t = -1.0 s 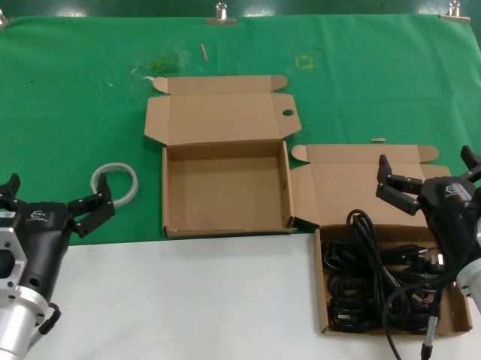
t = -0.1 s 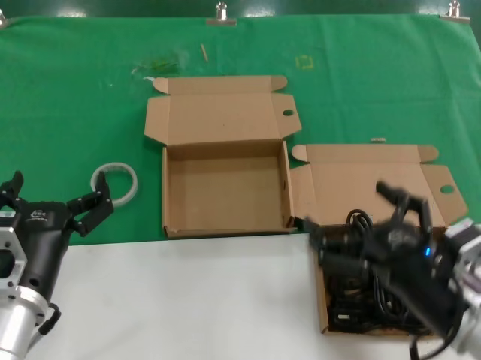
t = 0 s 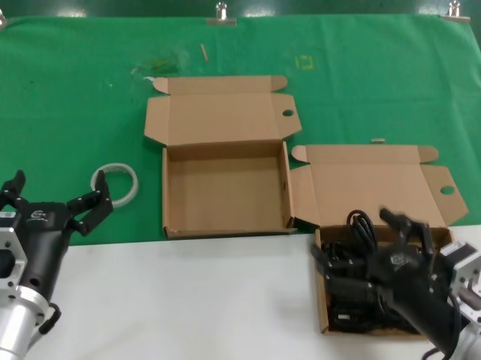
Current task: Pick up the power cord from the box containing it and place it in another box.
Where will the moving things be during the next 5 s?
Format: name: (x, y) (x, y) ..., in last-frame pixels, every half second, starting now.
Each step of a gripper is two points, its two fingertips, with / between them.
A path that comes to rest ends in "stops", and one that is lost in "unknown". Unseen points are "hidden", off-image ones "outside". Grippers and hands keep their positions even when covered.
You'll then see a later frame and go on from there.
bundled black power cord: (380, 265) (380, 265) (380, 264) (380, 255) (380, 247) (342, 219) (246, 164) (225, 182) (218, 194) stops
robot's left gripper: (26, 165)/(105, 169) (40, 161)/(95, 163) (54, 158)/(83, 159) (65, 157)/(74, 157) (67, 157)/(72, 157) (67, 157)/(72, 157) (67, 157)/(72, 157) (67, 157)/(72, 157) (67, 157)/(72, 157) (67, 157)/(72, 157) (60, 157)/(78, 158)
robot's right gripper: (313, 245)/(380, 210) (348, 277)/(407, 250) (353, 276)/(400, 254) (363, 270)/(387, 259) (370, 261)/(380, 256) (334, 202)/(343, 197) (230, 154)/(237, 146) (218, 173)/(225, 163) (228, 143)/(245, 123) (247, 104)/(273, 84) (252, 120)/(316, 82)

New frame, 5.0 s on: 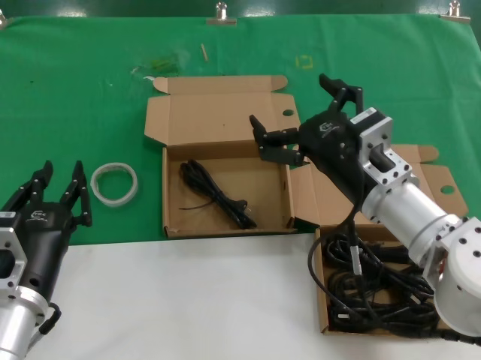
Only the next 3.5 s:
robot's left gripper: (60, 157)/(78, 158) (47, 159)/(89, 161) (30, 164)/(102, 167) (23, 167)/(107, 170) stops
robot's right gripper: (252, 120)/(316, 82) (277, 124)/(348, 92) (310, 131)/(384, 107) (349, 145)/(425, 130) (378, 159)/(457, 149) stops

